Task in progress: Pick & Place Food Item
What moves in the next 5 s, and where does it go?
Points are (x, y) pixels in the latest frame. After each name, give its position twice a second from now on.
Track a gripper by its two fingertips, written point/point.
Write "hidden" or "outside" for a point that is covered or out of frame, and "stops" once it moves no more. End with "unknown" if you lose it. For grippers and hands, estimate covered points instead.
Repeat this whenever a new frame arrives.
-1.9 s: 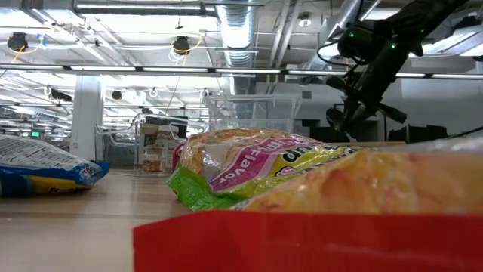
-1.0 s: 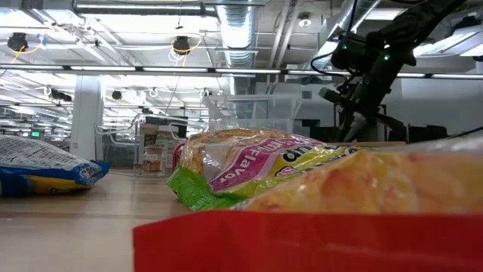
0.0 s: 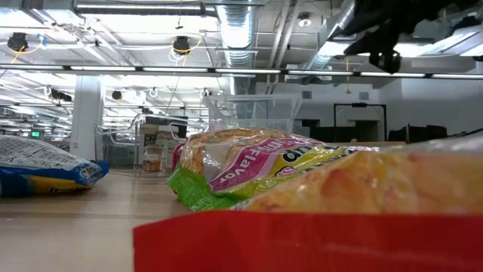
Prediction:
red-edged noodle packet: hidden hidden hidden hidden hidden hidden hidden (481, 136) (408, 11) (298, 6) (265, 36)
robot's right gripper: (342, 38)/(343, 54) (379, 17)/(374, 36) (456, 1)/(443, 29) outside outside outside outside outside outside outside (258, 23)/(258, 23)

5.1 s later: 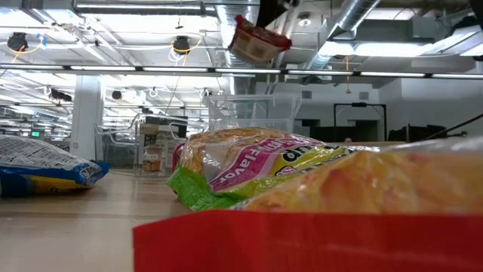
red-edged noodle packet: (258, 42) (257, 98) (255, 129) (253, 134) hidden hidden hidden hidden hidden hidden hidden
robot's right gripper: (258, 30)/(258, 30) (257, 85)/(257, 85) (252, 120)/(252, 120) (252, 122)/(252, 122) (256, 125)/(259, 124) (263, 89)/(267, 89) (312, 27)/(314, 35) outside outside outside outside

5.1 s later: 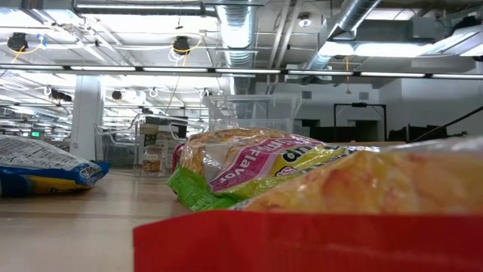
pink and green noodle packet: hidden hidden hidden hidden hidden (427, 87) (357, 70) (287, 53) (240, 63) (264, 95) (264, 107)
robot's right gripper: outside outside outside outside outside (432, 60)/(432, 60) outside (257, 11)/(257, 11) (241, 49)/(241, 49) (260, 81)/(260, 81) (262, 92)/(262, 92)

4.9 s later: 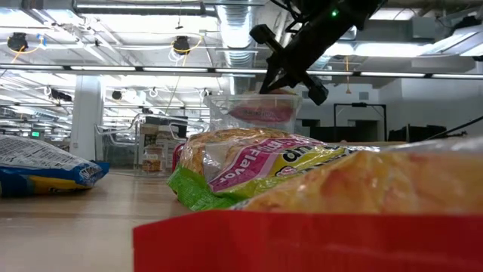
robot's right gripper: (263, 93)/(263, 93) (261, 91)/(261, 91) (256, 88)/(256, 88) (256, 88)/(256, 88) (253, 84)/(259, 90) (238, 54)/(250, 69) outside/(296, 3) outside outside (381, 81)/(383, 90) (352, 117)/(355, 127)

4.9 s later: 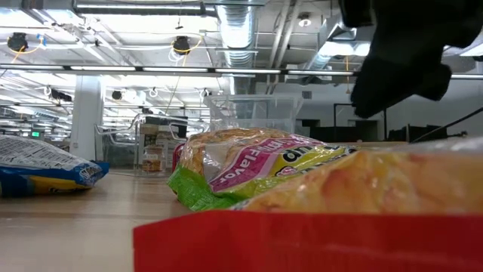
robot's right gripper: (359, 107)/(362, 118) (360, 157)/(365, 163) (372, 161)/(377, 167) (375, 171)/(379, 175) (363, 186)/(365, 187) (349, 136)/(349, 136) outside outside outside outside outside

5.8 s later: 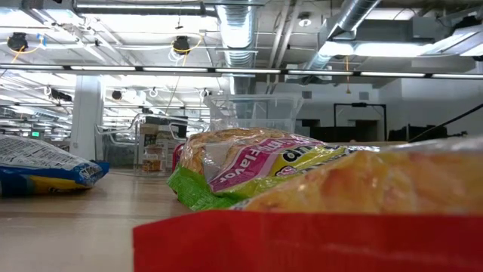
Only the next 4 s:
orange snack pouch: hidden hidden hidden (168, 52) (137, 79) (134, 103) (129, 113) (122, 129) (126, 140)
robot's left gripper: outside outside outside (162, 42)/(162, 42) (141, 66)/(141, 67) (138, 94)/(138, 94) (135, 101)/(135, 101) (123, 121)/(123, 121) (129, 128)/(129, 128)

